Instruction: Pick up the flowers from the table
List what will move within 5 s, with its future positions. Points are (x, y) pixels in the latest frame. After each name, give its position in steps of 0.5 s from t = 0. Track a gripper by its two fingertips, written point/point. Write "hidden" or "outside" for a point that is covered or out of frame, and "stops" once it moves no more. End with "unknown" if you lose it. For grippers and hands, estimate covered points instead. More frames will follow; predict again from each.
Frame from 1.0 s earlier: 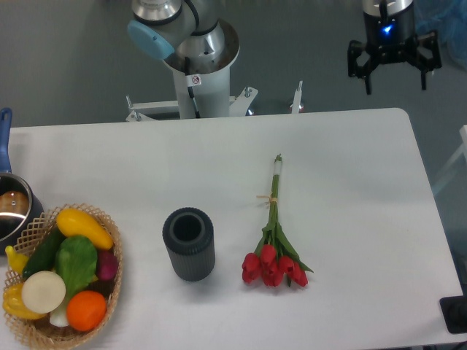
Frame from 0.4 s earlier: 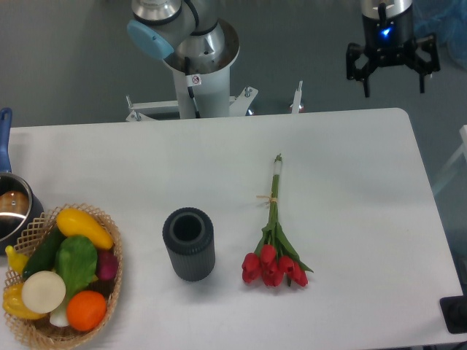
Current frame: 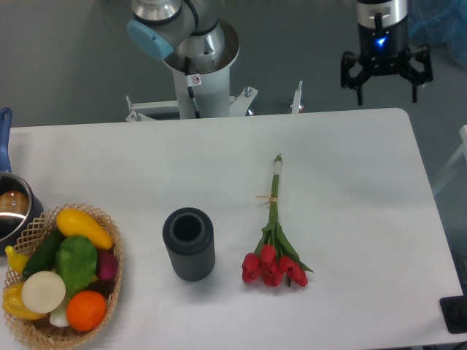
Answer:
gripper: (411, 100)/(362, 103) (390, 129)/(343, 127) (356, 164)/(313, 160) (345, 182)/(303, 178) (329, 197)/(290, 191) (311, 211)/(273, 203) (298, 224)/(261, 214) (293, 233)/(257, 223) (291, 236)/(258, 226) (286, 235)/(263, 229) (285, 236)/(266, 231)

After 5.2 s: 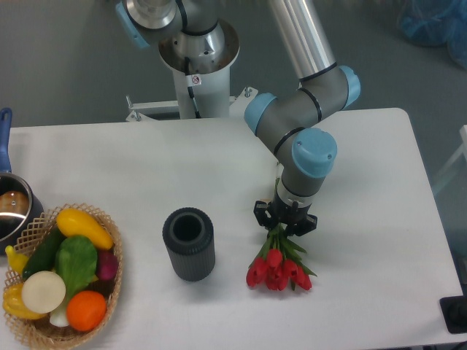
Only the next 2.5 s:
red tulip bouquet: (278, 244) (283, 248) (298, 259) (322, 265) (359, 234) (378, 215)
gripper: (285, 237)/(269, 233) (287, 239)/(276, 236) (301, 243)/(290, 241) (322, 246)/(308, 243) (352, 223)/(336, 220) (368, 204)/(352, 201)

